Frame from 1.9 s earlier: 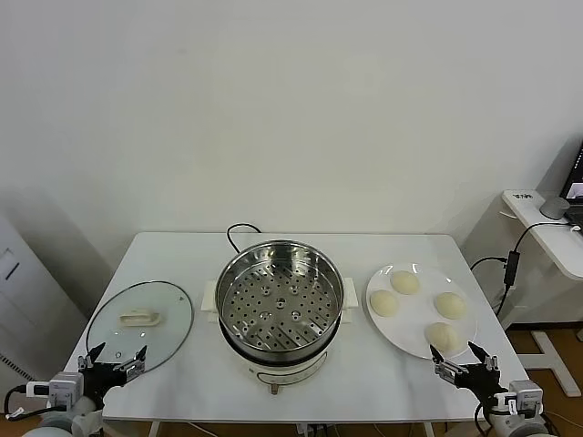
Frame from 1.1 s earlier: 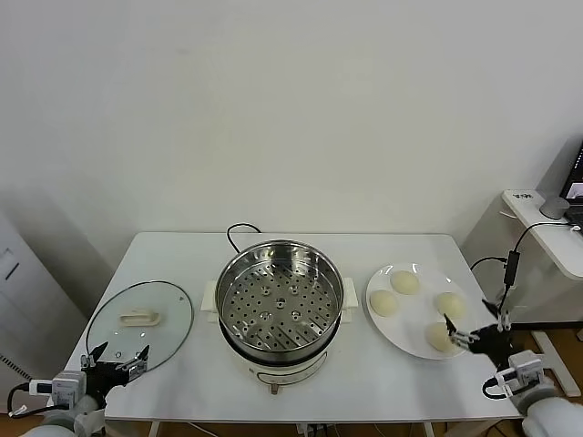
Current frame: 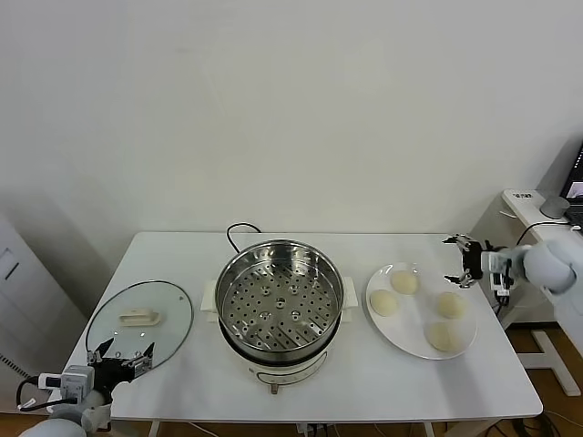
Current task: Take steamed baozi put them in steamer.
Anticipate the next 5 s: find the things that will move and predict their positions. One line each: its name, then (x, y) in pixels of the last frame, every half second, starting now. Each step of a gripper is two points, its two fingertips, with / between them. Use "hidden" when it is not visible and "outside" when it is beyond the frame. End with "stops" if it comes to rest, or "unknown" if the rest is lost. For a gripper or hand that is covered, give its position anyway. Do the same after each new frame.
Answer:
white baozi: (404, 282) (404, 282) (404, 282) (404, 282) (405, 282) (399, 255) (359, 220) (300, 220) (288, 248) (285, 260) (283, 267)
robot's right gripper: (442, 245)/(445, 277) (418, 254)/(428, 283) (406, 265)/(416, 293) (400, 269)/(408, 292) (405, 275)/(411, 292) (397, 242)/(405, 260) (330, 204)/(345, 221) (280, 228)/(301, 237) (276, 257)/(298, 262) (270, 274)/(292, 277) (267, 275)/(300, 279)

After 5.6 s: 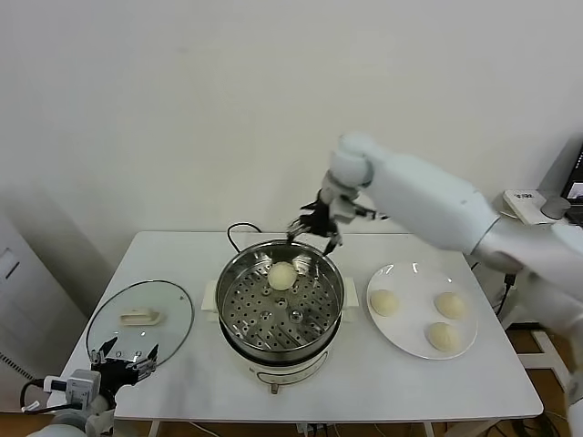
white baozi: (383, 302) (383, 302) (383, 302) (383, 302) (383, 302) (383, 302) (385, 301) (352, 279) (318, 256) (277, 251) (257, 278)
robot's right gripper: (305, 242)/(339, 254) (370, 230)/(396, 255) (387, 253)/(404, 280) (388, 278)/(402, 305) (382, 286)/(394, 313) (383, 294)/(390, 312) (388, 291)/(395, 307) (381, 253)/(388, 270) (328, 230)/(333, 248) (276, 249)/(278, 268) (259, 273)/(260, 293)

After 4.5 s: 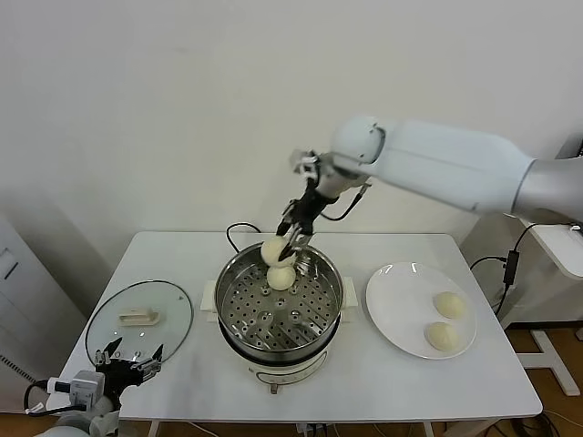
white baozi: (277, 251) (257, 278) (251, 292) (251, 296) stops
robot's right gripper: (276, 249)/(278, 268) (259, 273)/(260, 293) (257, 289)/(258, 309) (254, 278)/(256, 311) (302, 243)/(307, 276) (389, 252)/(400, 284) (426, 278)/(441, 310) (434, 302)/(450, 333) (438, 315)/(455, 345) (438, 326)/(449, 346) (441, 331)/(450, 346)

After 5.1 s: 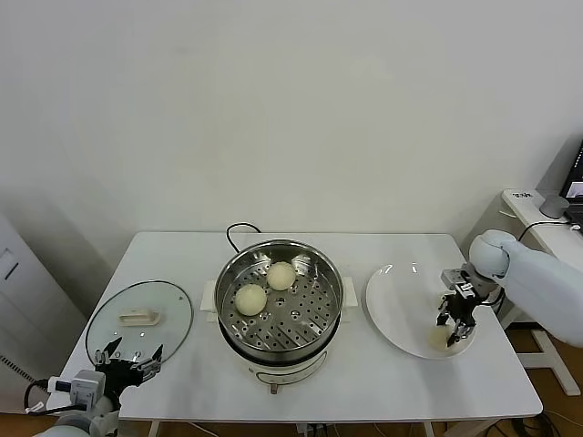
white baozi: (443, 337) (386, 297) (328, 257) (302, 277) (284, 313) (275, 332) (272, 334) stops
robot's right gripper: (441, 328)/(450, 343) (402, 260)/(413, 275) (318, 241)/(334, 253) (269, 288)/(290, 293) (268, 325)/(289, 325) (265, 336)/(287, 335) (259, 319)/(299, 320) (311, 239)/(345, 256) (398, 226)/(422, 252) (435, 256)/(455, 284) (445, 276)/(463, 304)

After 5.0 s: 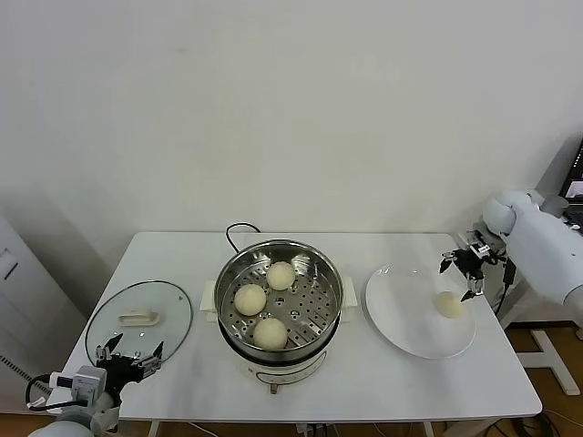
white baozi: (450, 305) (450, 305) (450, 305) (443, 290) (417, 258) (365, 246) (327, 266) (315, 288) (311, 301) stops
robot's right gripper: (445, 276)/(463, 304) (446, 289)/(462, 316) (449, 300)/(456, 312) (447, 285)/(453, 297) (417, 248)/(422, 261) (362, 239)/(365, 253) (331, 262)/(331, 277) (319, 283)/(319, 298) (318, 289)/(317, 316) (317, 271)/(313, 304) (328, 212)/(314, 240)

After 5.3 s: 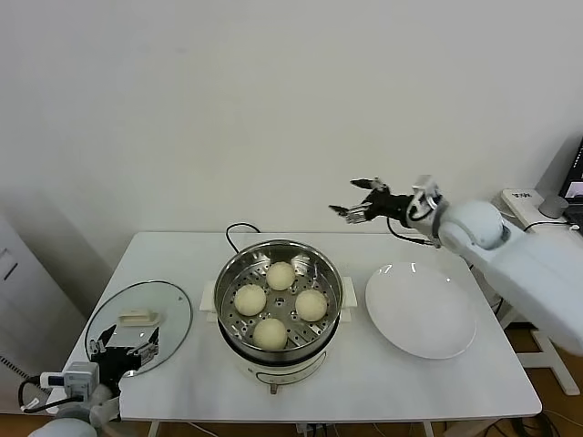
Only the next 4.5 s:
glass lid with cream handle: (139, 328) (139, 328) (139, 328) (139, 328) (139, 328) (139, 328) (139, 328) (132, 320) (122, 311) (116, 282)
robot's left gripper: (116, 329)/(156, 330) (94, 323)/(136, 328) (85, 309)/(120, 325) (106, 315)/(124, 335) (124, 314)/(132, 334) (129, 305)/(135, 324) (130, 296)/(137, 315) (132, 298)/(135, 308) (123, 295)/(124, 296) (107, 263)/(108, 264)
robot's right gripper: (355, 185)/(333, 208) (399, 201)/(370, 212) (437, 250)/(405, 254) (449, 279)/(417, 279) (449, 291)/(417, 291) (445, 295)/(413, 296) (444, 298)/(412, 300) (443, 300)/(411, 303) (444, 296)/(412, 299) (443, 293)/(411, 296)

